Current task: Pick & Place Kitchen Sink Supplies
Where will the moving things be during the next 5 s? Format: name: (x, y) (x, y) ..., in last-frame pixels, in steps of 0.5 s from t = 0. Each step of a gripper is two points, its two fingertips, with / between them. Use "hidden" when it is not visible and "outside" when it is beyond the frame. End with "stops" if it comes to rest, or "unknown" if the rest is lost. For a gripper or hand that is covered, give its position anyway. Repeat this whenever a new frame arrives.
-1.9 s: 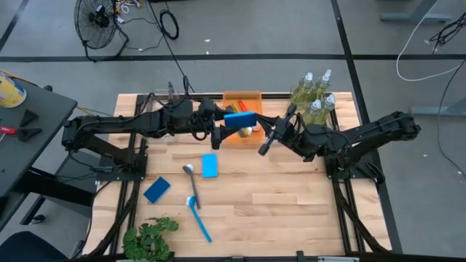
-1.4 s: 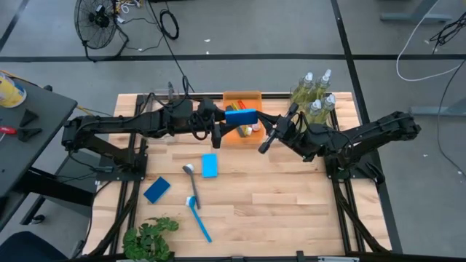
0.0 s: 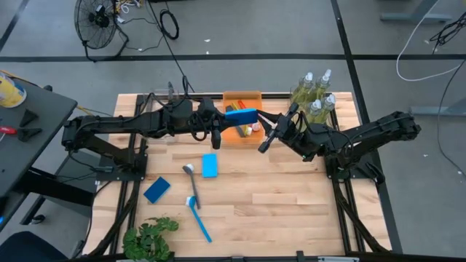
blue sponge: (241, 117) (240, 114) (221, 107) (183, 95) (168, 93) (160, 93) (157, 100) hidden hidden hidden hidden
robot's left gripper: (238, 119)/(238, 120) (237, 116)/(237, 117) (220, 109)/(221, 110) (184, 98)/(185, 99) (165, 98)/(165, 98) (154, 97)/(155, 98) (153, 101)/(154, 101) (152, 115)/(153, 115) (154, 113)/(155, 113) (155, 113)/(156, 113) (148, 113)/(160, 117)
robot's right gripper: (255, 114)/(256, 111) (252, 117)/(260, 107) (251, 118)/(260, 107) (251, 117)/(260, 106) stops

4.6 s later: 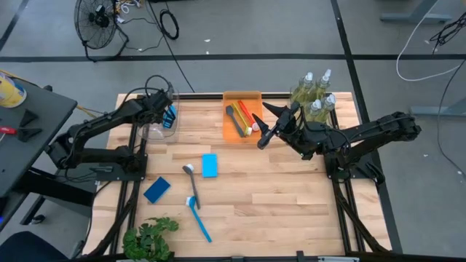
robot's left gripper: (155, 113)/(157, 114) (149, 114)/(161, 118) (155, 118)/(167, 122) (161, 120)/(172, 124) (181, 110)/(191, 116) (196, 129)/(204, 137) (202, 146)/(207, 157) (205, 154)/(210, 165) (206, 153)/(209, 165) (208, 146)/(210, 157) (208, 149)/(209, 160)
robot's right gripper: (253, 114)/(262, 103) (252, 114)/(262, 103) (252, 114)/(262, 103) (252, 114)/(262, 103) (252, 115)/(262, 105) (252, 118)/(261, 107) (245, 136)/(251, 123) (245, 142)/(249, 129) stops

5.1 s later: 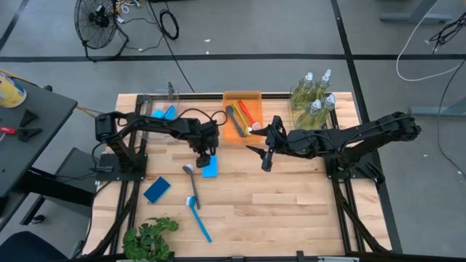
blue sponge: (210, 165) (210, 165) (209, 166) (208, 166) (214, 157) (216, 130) (206, 114) (187, 113) (169, 111) (165, 112) (164, 114)
robot's left gripper: (207, 150)/(209, 161) (208, 153)/(208, 160) (207, 156)/(207, 160) (206, 158)/(206, 158) (212, 148)/(212, 148) (217, 120)/(217, 120) (201, 97)/(201, 97) (178, 94)/(178, 94) (158, 96)/(158, 96) (153, 103)/(153, 103) (152, 102)/(152, 102)
robot's right gripper: (246, 146)/(250, 133) (247, 146)/(250, 133) (247, 146)/(250, 133) (247, 145)/(251, 132) (246, 142)/(250, 129) (245, 139)/(250, 126) (245, 133)/(251, 121) (246, 131)/(251, 119) (246, 127)/(252, 116) stops

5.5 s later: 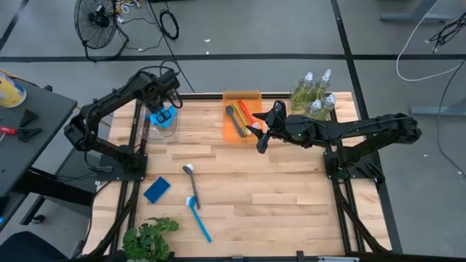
robot's left gripper: (152, 105)/(154, 107) (148, 100)/(155, 109) (155, 108)/(163, 116) (167, 115)/(175, 123) (187, 134)/(187, 145) (189, 156)/(183, 167) (194, 169)/(187, 179) (197, 177)/(188, 186) (184, 175)/(177, 184) (187, 175)/(179, 183) (196, 175)/(188, 183)

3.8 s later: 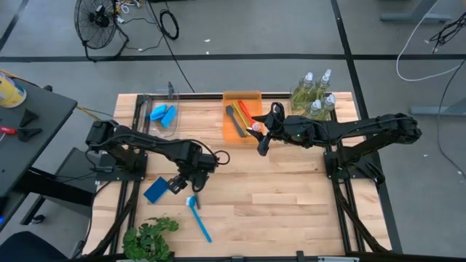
gray dish brush: (193, 185) (193, 185) (193, 185) (193, 185) (193, 185) (193, 185) (194, 184) (196, 182) (199, 180) (197, 168) (192, 147)
robot's left gripper: (193, 177)/(185, 186) (183, 175)/(176, 183) (192, 175)/(184, 183) (198, 176)/(189, 182) (196, 176)/(187, 182) (195, 176)/(187, 181) (192, 177)/(187, 179) (189, 178)/(188, 178) (193, 174)/(192, 175) (188, 161)/(187, 162) (181, 145)/(181, 146)

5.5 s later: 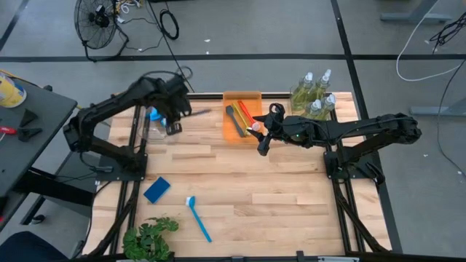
gray dish brush: (186, 116) (166, 100) (185, 98) (215, 99) (227, 107) (232, 113) (234, 116) (234, 116) (234, 116) (233, 115) (237, 116)
robot's left gripper: (178, 120)/(179, 121) (163, 108)/(164, 109) (172, 108)/(173, 108) (215, 107)/(215, 107) (224, 115)/(224, 116) (228, 120)/(228, 122) (230, 124)/(230, 126) (230, 124)/(230, 126) (230, 122)/(230, 124) (230, 121)/(230, 124) (228, 111)/(230, 120)
robot's right gripper: (247, 129)/(253, 118) (247, 129)/(253, 118) (247, 129)/(253, 118) (246, 126)/(251, 117) (242, 113)/(245, 104) (242, 112)/(245, 102) (240, 108)/(243, 98) (237, 107)/(239, 99) (238, 104)/(239, 102) (238, 105)/(238, 105) (237, 109)/(237, 108)

